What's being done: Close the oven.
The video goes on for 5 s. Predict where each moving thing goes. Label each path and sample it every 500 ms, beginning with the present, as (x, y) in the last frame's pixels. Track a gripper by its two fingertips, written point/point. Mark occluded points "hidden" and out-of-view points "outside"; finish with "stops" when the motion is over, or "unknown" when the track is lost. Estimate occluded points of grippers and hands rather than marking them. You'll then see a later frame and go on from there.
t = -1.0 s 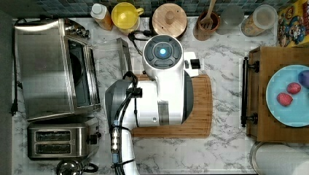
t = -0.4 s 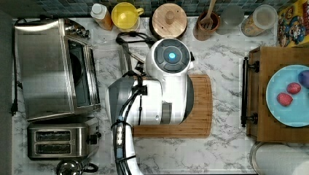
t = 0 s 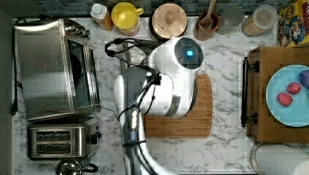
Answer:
glass toaster oven door: (113, 74) (113, 74) (113, 74) (113, 74) (113, 74) (113, 74) (112, 74) (112, 74) (107, 73) (100, 72) (92, 74)
gripper: (141, 72)/(136, 72) (140, 73)/(136, 73) (142, 70)/(138, 70) (142, 71)/(138, 70) (134, 73)/(131, 73) (134, 73)/(131, 73) (132, 71)/(130, 71) (131, 71)/(128, 71) (126, 69)/(123, 70) (109, 68)/(106, 69) (89, 68)/(85, 69)

